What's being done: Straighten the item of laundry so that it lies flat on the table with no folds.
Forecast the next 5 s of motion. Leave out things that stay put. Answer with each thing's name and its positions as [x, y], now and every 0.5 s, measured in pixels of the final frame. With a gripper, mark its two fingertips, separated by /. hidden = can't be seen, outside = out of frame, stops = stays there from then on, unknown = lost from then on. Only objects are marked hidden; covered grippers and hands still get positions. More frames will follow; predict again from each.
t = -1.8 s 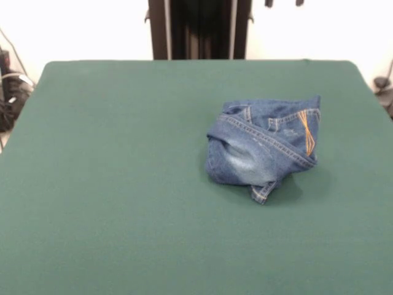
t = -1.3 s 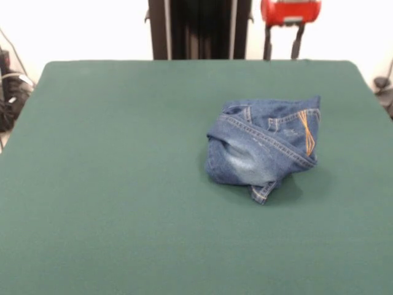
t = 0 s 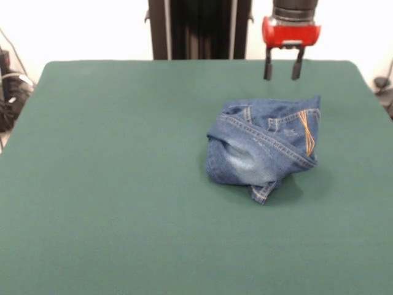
blue denim jeans: [263, 142] [263, 142] [263, 142] [263, 142] [263, 142] [264, 144] [265, 145] [265, 146] [265, 148] stops
red two-finger robot gripper: [267, 79]/[295, 79] [273, 82]/[304, 82] [286, 81]/[316, 81] [296, 80]/[326, 80] [305, 88]/[338, 88] [316, 101]/[351, 101] [318, 104]/[355, 104] [319, 108]/[357, 108] [320, 116]/[359, 117] [318, 123]/[356, 125] [315, 122]/[353, 125]

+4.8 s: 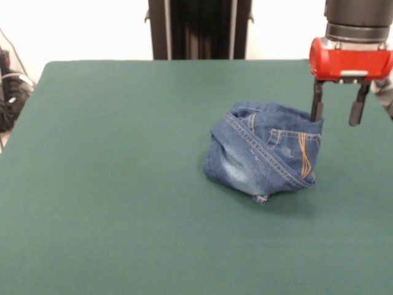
red two-finger robot gripper: [315, 122]/[354, 125] [314, 122]/[352, 125] [316, 121]/[355, 124] [316, 120]/[354, 123] [316, 108]/[356, 109] [325, 95]/[366, 95] [322, 98]/[362, 98] [314, 99]/[355, 99] [309, 105]/[352, 106] [311, 124]/[353, 125] [279, 146]/[317, 148]

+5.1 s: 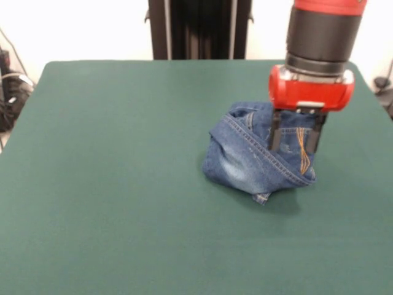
red two-finger robot gripper: [273, 151]/[310, 152] [260, 144]/[297, 147] [258, 132]/[295, 136] [246, 116]/[284, 122] [227, 88]/[264, 95] [209, 82]/[243, 89] [188, 81]/[219, 89] [201, 83]/[232, 88] [227, 85]/[259, 90] [235, 105]/[265, 108] [244, 117]/[272, 116]

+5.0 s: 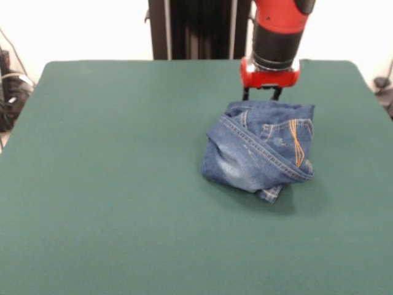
red two-finger robot gripper: [244, 117]/[272, 116] [252, 117]/[277, 114] [252, 117]/[276, 113] [252, 117]/[276, 113] [251, 117]/[274, 113] [259, 103]/[285, 101] [262, 74]/[291, 72] [265, 62]/[294, 60] [268, 64]/[298, 63] stops

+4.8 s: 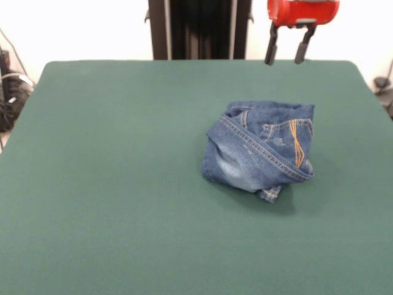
blue denim jeans: [260, 146] [260, 146] [260, 146] [260, 146] [260, 146] [261, 148] [259, 151] [261, 153] [269, 157] [283, 154] [303, 128]
red two-finger robot gripper: [269, 65]/[298, 63] [268, 65]/[298, 64] [268, 65]/[298, 64] [269, 67]/[299, 65] [267, 82]/[298, 81] [259, 114]/[291, 113] [240, 139]/[273, 139] [235, 152]/[270, 151] [248, 159]/[283, 157] [279, 157]/[295, 153] [324, 94]/[335, 95]

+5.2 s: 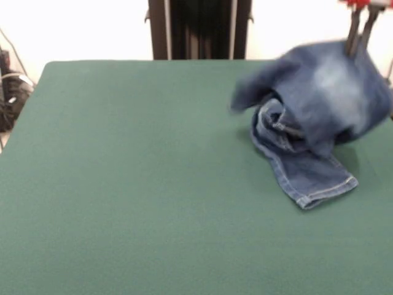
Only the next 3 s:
blue denim jeans: [314, 113] [304, 98] [281, 101] [259, 107] [274, 96] [265, 94] [269, 87]
red two-finger robot gripper: [348, 56]/[358, 59] outside outside [198, 39]/[208, 39] [243, 3]/[252, 4] outside outside

